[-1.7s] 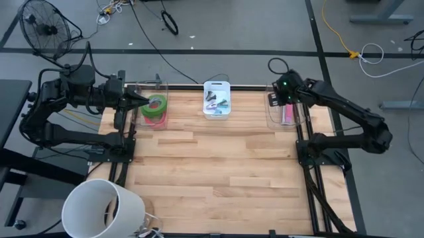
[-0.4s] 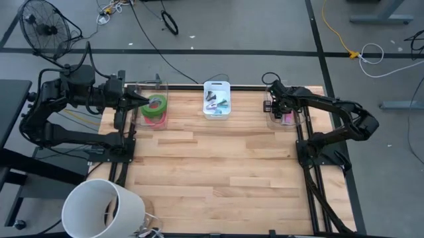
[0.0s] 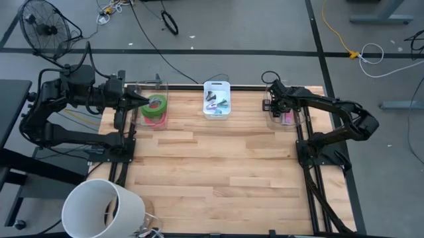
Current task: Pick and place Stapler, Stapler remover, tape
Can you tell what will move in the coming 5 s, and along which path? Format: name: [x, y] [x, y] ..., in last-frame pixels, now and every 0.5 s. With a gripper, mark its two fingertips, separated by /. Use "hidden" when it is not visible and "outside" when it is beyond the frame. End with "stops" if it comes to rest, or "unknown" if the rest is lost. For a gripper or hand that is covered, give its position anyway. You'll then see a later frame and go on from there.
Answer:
robot's right gripper: [274, 108]/[279, 109] [273, 108]/[280, 108] [271, 109]/[280, 109] [266, 105]/[273, 105] [247, 105]/[250, 103] [238, 121]/[238, 121] [234, 137]/[234, 137] [243, 153]/[243, 153] [256, 156]/[256, 156] [257, 145]/[257, 145] [261, 143]/[261, 143]

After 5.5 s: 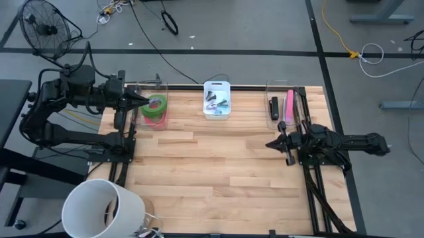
robot's left gripper: [150, 101]/[150, 103] [150, 101]/[150, 103] [150, 101]/[150, 103] [150, 101]/[150, 103] [150, 101]/[150, 103] [150, 101]/[150, 103] [149, 95]/[149, 97] [132, 105]/[132, 106] [126, 108]/[125, 110] [146, 120]/[146, 121] [154, 129]/[154, 131]

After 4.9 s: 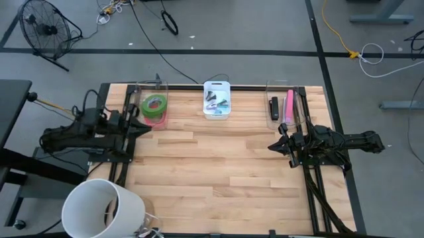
robot's left gripper: [153, 128]/[152, 129] [160, 132]/[159, 133] [164, 135]/[164, 137] [167, 138]/[166, 140] stops

